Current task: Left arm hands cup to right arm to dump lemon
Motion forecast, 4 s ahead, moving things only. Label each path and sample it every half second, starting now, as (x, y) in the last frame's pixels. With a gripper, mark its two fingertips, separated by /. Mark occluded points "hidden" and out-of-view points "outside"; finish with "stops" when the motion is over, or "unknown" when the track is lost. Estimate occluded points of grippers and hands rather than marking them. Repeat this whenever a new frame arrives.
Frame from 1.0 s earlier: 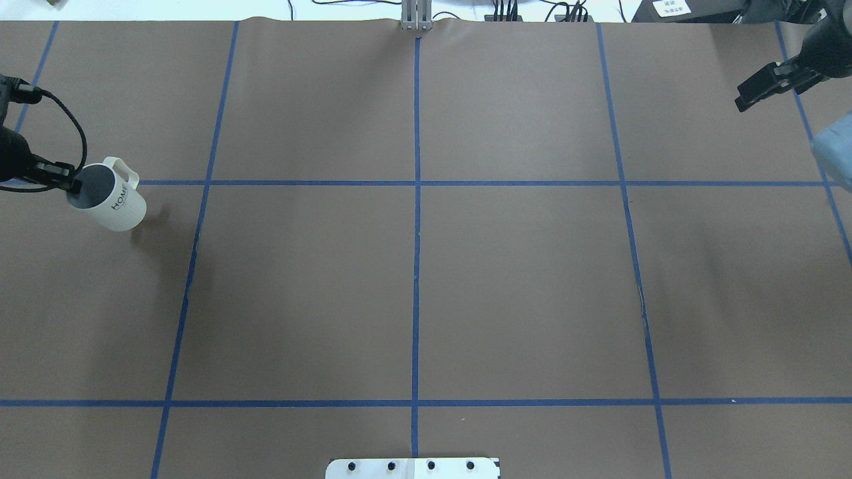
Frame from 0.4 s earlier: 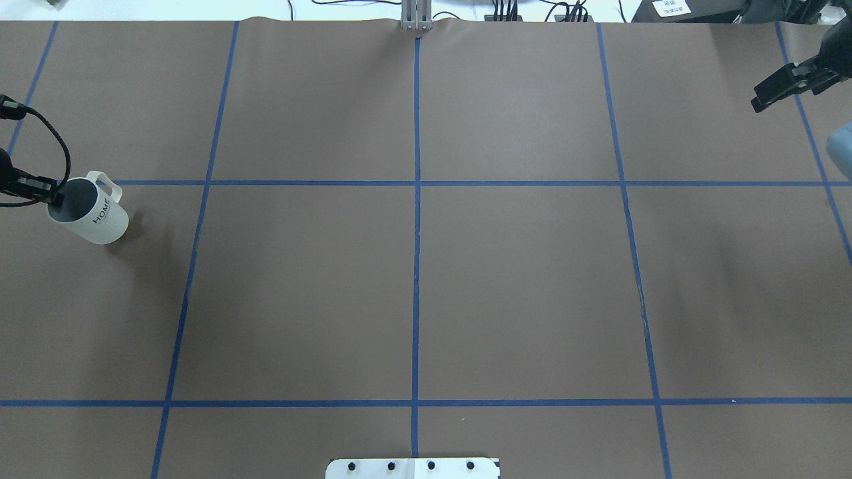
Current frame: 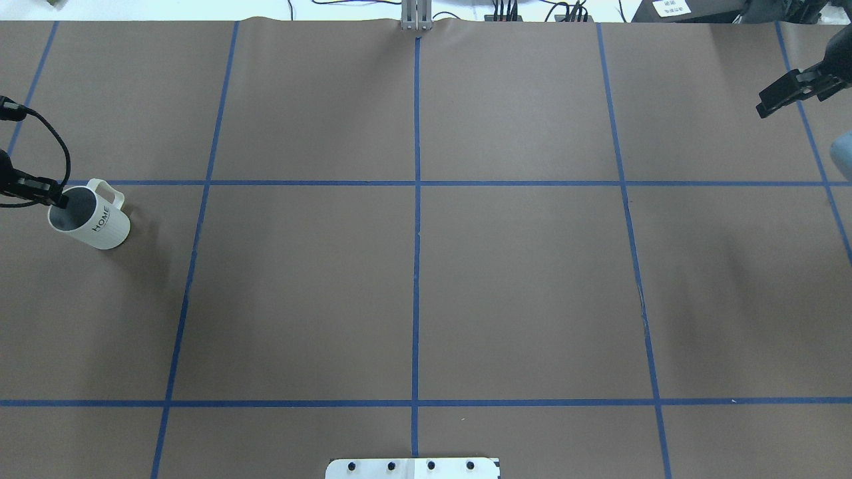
robot's left gripper: (53, 200)/(62, 201) (11, 173)/(57, 183) outside outside outside outside outside stops
robot's right gripper: (761, 113)/(814, 97) (779, 105)/(834, 89) (849, 89)/outside outside outside outside outside stops

